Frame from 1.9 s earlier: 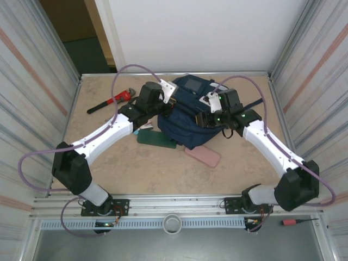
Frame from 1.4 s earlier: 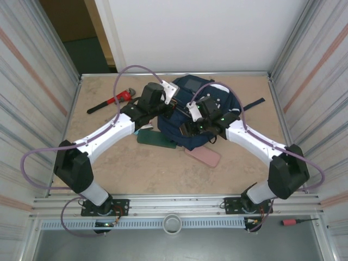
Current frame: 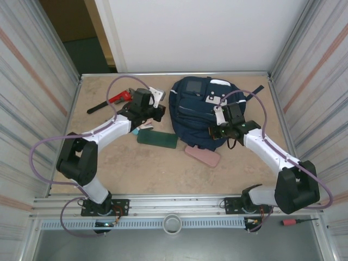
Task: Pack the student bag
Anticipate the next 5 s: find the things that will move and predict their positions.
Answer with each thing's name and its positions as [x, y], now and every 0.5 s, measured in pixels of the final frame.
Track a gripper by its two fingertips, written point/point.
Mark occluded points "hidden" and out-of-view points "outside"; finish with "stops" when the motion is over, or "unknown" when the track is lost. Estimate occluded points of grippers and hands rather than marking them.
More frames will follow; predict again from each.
navy blue backpack: [206, 112] [209, 113] [210, 113] [211, 113] [214, 114] [214, 114] [214, 114] [214, 114] [214, 115] [212, 116] [210, 112]
robot's left gripper: [163, 108]/[164, 109] [163, 110]/[170, 114] [153, 111]/[162, 114] [153, 114]/[163, 117] [173, 107]/[180, 114] [190, 119]/[193, 127] [196, 119]/[198, 124] [198, 121]/[198, 121] [191, 116]/[191, 116] [183, 104]/[184, 105] [158, 111]/[167, 113]
robot's right gripper: [212, 130]/[212, 130] [203, 127]/[215, 123] [181, 117]/[193, 112] [189, 112]/[190, 112] [199, 102]/[201, 102] [199, 102]/[200, 102] [199, 102]/[200, 102] [199, 102]/[200, 102] [199, 104]/[200, 104] [200, 103]/[201, 103] [198, 95]/[199, 96]

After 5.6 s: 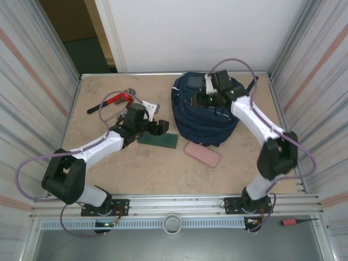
pink pencil case: [202, 154] [202, 155] [199, 156] [196, 158] [216, 137] [222, 131] [224, 132] [216, 129] [210, 120] [207, 107] [203, 101]
robot's left gripper: [155, 120]/[167, 124] [152, 114]/[165, 118] [151, 114]/[165, 118] [157, 113]/[169, 119] [185, 103]/[188, 117] [200, 110]/[199, 124] [201, 118]/[200, 121] [199, 95]/[199, 95] [200, 88]/[200, 88] [203, 87]/[203, 88] [203, 87]/[203, 88]
robot's right gripper: [194, 102]/[205, 101] [202, 153]/[220, 150] [190, 163]/[206, 156] [191, 162]/[202, 156] [212, 134]/[222, 135] [218, 132]/[227, 135] [219, 133]/[229, 136] [214, 136]/[223, 138] [203, 113]/[211, 119] [205, 101]/[210, 111] [202, 102]/[206, 109]

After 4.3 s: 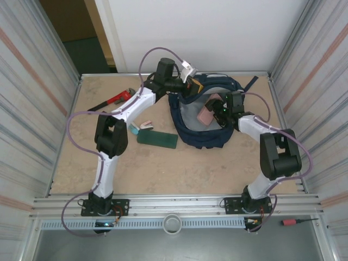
pink pencil case: [210, 110] [204, 103] [203, 98] [202, 99] [202, 99] [202, 99] [201, 99] [201, 99] [201, 99] hidden hidden
dark green case: [157, 139] [157, 139] [157, 139] [157, 139] [157, 139] [157, 138] [175, 129] [197, 119] [214, 109] [209, 108] [206, 107]
robot's right gripper: [207, 106]/[213, 115] [201, 98]/[207, 110] [199, 96]/[201, 100] [172, 125]/[187, 119] [158, 142]/[168, 128] [156, 145]/[162, 133] [174, 155]/[181, 145] [205, 114]/[215, 118] [209, 103]/[217, 113] [206, 108]/[213, 115] [207, 101]/[210, 105]

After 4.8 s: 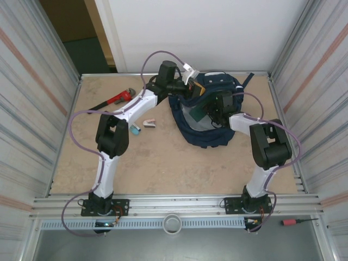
robot's left gripper: [204, 90]/[205, 91] [204, 93]/[204, 93] [204, 107]/[209, 116] [168, 93]/[178, 94] [177, 109]/[185, 109] [183, 117]/[190, 124] [181, 109]/[182, 121] [183, 110]/[182, 117] [184, 112]/[184, 113] [186, 114]/[186, 116] [186, 115]/[186, 116]
robot's right gripper: [206, 108]/[210, 112] [209, 106]/[217, 113] [237, 103]/[247, 114] [224, 102]/[235, 111] [217, 95]/[228, 100] [222, 91]/[235, 95] [214, 116]/[224, 120] [217, 110]/[224, 113] [213, 105]/[225, 108] [195, 126]/[203, 125] [191, 121]/[199, 119]

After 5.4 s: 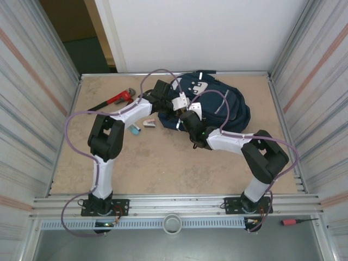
navy blue backpack: [206, 105] [208, 104] [208, 104] [205, 105] [202, 106] [201, 107] [198, 108] [194, 109] [191, 109] stops
robot's left gripper: [185, 113]/[185, 114] [189, 115]/[189, 116] [189, 115]/[189, 116] [183, 112]/[183, 113] [193, 106]/[193, 122] [198, 118]/[198, 120] [188, 109]/[188, 117] [197, 118]/[196, 130] [186, 120]/[186, 121] [179, 116]/[179, 117] [180, 117]/[180, 118]
robot's right gripper: [193, 117]/[198, 116] [204, 117]/[205, 117] [211, 120]/[213, 120] [221, 125]/[223, 125] [207, 126]/[208, 126] [208, 127]/[209, 127] [214, 126]/[216, 126] [202, 128]/[203, 128] [219, 125]/[219, 125] [198, 128]/[203, 127] [191, 122]/[197, 120]

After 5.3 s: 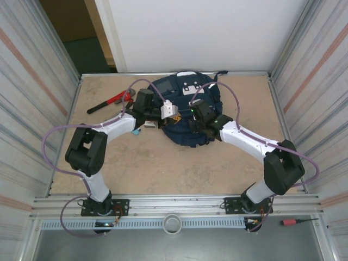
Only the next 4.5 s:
navy blue backpack: [189, 107] [189, 107] [188, 108] [187, 111] [186, 113] [189, 116] [189, 116] [189, 115] [191, 113] [191, 113]
robot's left gripper: [180, 118]/[181, 119] [181, 118]/[182, 119] [183, 117]/[183, 118] [181, 113]/[182, 124] [193, 120]/[193, 123] [181, 111]/[182, 118] [197, 120]/[197, 134] [192, 121]/[192, 121] [187, 113]/[188, 126] [193, 122]/[193, 122]
robot's right gripper: [193, 122]/[198, 120] [196, 122]/[197, 121] [209, 120]/[210, 120] [207, 123]/[207, 123] [202, 125]/[202, 125] [215, 124]/[215, 124] [205, 126]/[206, 126] [212, 123]/[212, 123] [209, 124]/[210, 124] [207, 124]/[207, 124]

